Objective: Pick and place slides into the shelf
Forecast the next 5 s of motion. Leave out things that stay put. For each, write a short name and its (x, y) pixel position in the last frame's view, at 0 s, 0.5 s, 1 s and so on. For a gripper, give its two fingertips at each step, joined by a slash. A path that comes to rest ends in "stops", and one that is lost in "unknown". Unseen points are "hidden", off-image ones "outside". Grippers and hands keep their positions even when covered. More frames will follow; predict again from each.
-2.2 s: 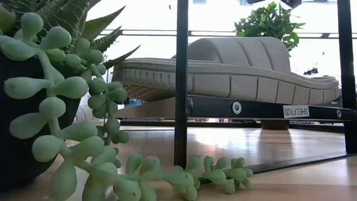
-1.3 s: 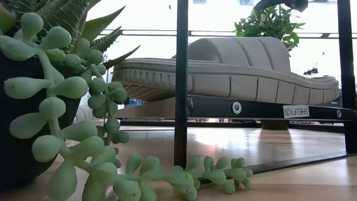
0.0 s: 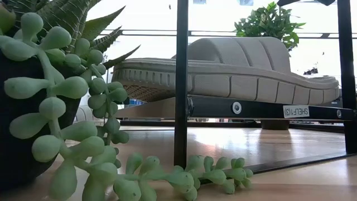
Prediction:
beige slide sandal: (71, 116) (71, 116) (71, 116) (71, 116) (71, 112) (66, 100) (55, 82) (75, 52) (122, 22) (156, 20) (171, 36)
left gripper: outside outside outside (51, 102)/(71, 102) (59, 104)/(68, 104) (55, 91)/(63, 91) (46, 69)/(55, 69) (61, 38)/(70, 36) outside outside (164, 24)/(172, 21)

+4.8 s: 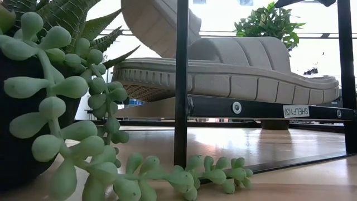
beige slide sandal: (165, 31) (173, 45) (175, 60) (178, 73) (178, 79) (176, 82) (176, 84) stops
left gripper: (156, 17)/(165, 14) (168, 32)/(176, 30) (173, 46)/(181, 44) (172, 59)/(180, 58) (164, 66)/(173, 65) (154, 68)/(167, 67) (145, 70)/(163, 69) (135, 70)/(160, 69) (133, 59)/(157, 57) (127, 44)/(148, 43) (117, 52)/(137, 50)

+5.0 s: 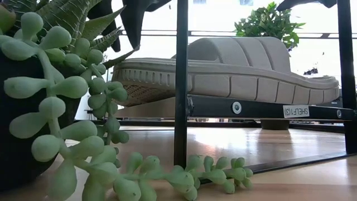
left gripper: (117, 52)/(137, 50) (123, 39)/(136, 36) outside outside outside outside outside outside outside outside outside

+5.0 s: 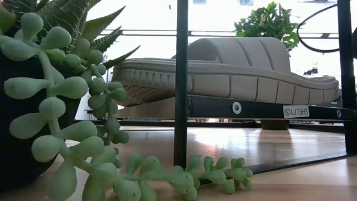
right gripper: outside outside outside outside outside outside outside (117, 41)/(119, 45) (145, 65)/(149, 68) (154, 74)/(158, 77) (156, 77)/(161, 79)

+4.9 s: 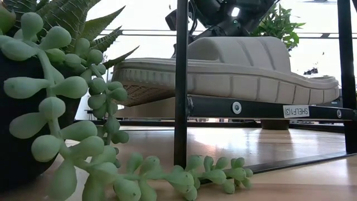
right gripper: (156, 77)/(161, 79) (157, 76)/(162, 78) (158, 76)/(162, 78) (158, 76)/(163, 78) (159, 76)/(164, 78) (163, 76)/(167, 78) (168, 77)/(173, 79) (172, 78)/(177, 80) stops

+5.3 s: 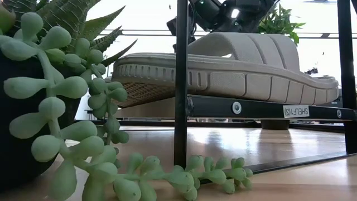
right gripper: (171, 77)/(175, 79) (170, 60)/(175, 63) (199, 13)/(202, 13) (196, 7)/(200, 8) (194, 1)/(198, 2) outside outside outside outside outside outside

